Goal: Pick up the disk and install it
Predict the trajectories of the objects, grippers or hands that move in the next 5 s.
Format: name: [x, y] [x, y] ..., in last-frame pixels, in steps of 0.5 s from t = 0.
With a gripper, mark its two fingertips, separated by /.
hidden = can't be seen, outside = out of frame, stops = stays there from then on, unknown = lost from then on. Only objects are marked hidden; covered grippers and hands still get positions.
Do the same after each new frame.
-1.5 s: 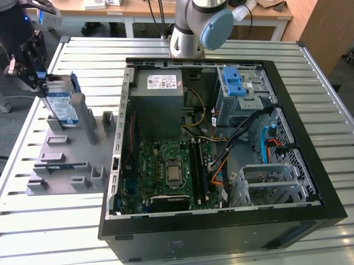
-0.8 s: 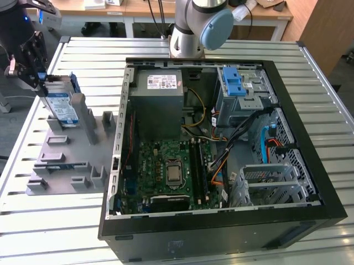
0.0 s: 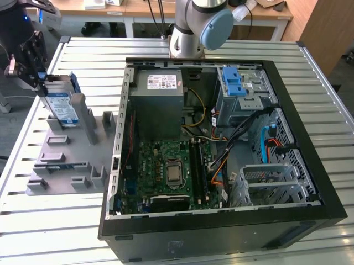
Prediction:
hard disk in blue caddy: [65, 102] [64, 100] [62, 97] [61, 95] [59, 92] [58, 89] [56, 86] [55, 83] [54, 80] [53, 78] [53, 77]
black robot gripper: [44, 96]/[45, 88] [42, 93]/[44, 86] [41, 90]/[42, 83] [39, 87]/[41, 80] [38, 84]/[40, 77] [36, 81]/[37, 74] [34, 77]/[35, 70] [32, 75]/[34, 67] [31, 71]/[32, 64] [30, 69]/[31, 62] [29, 67]/[30, 60]

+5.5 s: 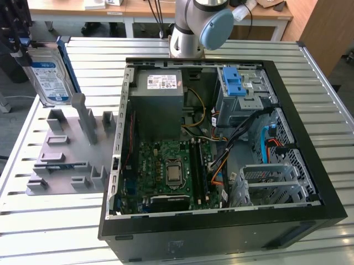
hard disk in blue caddy: [52, 75] [52, 75] [52, 74] [51, 73] [51, 72] [50, 71] [50, 69] [49, 68] [48, 67] [48, 65] [47, 63]
black robot gripper: [28, 66]/[29, 59] [28, 66]/[29, 59] [27, 65]/[29, 58] [27, 63]/[28, 56] [26, 62]/[28, 55] [25, 60]/[27, 53] [24, 59]/[26, 52] [24, 58]/[26, 50] [23, 56]/[25, 49] [22, 54]/[24, 47] [21, 53]/[23, 46]

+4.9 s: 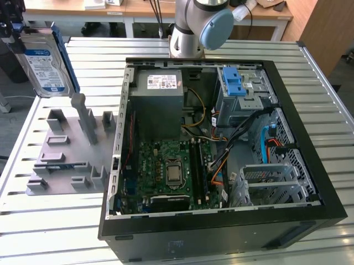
hard disk in blue caddy: [47, 63] [47, 62] [46, 60] [45, 58] [44, 56] [44, 55] stops
black robot gripper: [21, 53]/[23, 46] [20, 51]/[22, 44] [19, 49]/[21, 42] [18, 46]/[20, 39] [17, 45]/[19, 38] [16, 43]/[19, 36] [15, 42]/[18, 35] stops

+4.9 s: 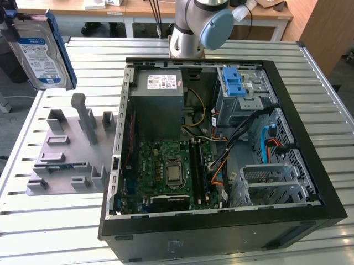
hard disk in blue caddy: [43, 53] [43, 53] [43, 52] [41, 49] [40, 46] [39, 44] [37, 40] [35, 36] [34, 33] [33, 31] [32, 28]
black robot gripper: [15, 41]/[17, 34] [15, 41]/[17, 34] [14, 40]/[16, 32] [13, 37]/[15, 29] [11, 33]/[13, 26] [9, 30]/[11, 23] [7, 27]/[9, 20] [5, 22]/[7, 15] [3, 18]/[5, 11] [1, 16]/[3, 9] [1, 14]/[3, 7]

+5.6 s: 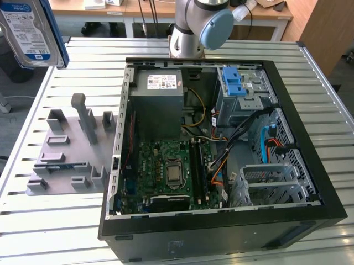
hard disk in blue caddy: [30, 24] [30, 23] [29, 22] [29, 20] [29, 19] [30, 19] [32, 19] [33, 19] [35, 19] [36, 19] [38, 19]

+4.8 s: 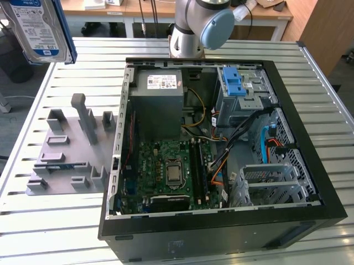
hard disk in blue caddy: [37, 19] [40, 19] [42, 19] [45, 19] [47, 19] [50, 19] [52, 19] [54, 19] [55, 20] [55, 22] [54, 24]

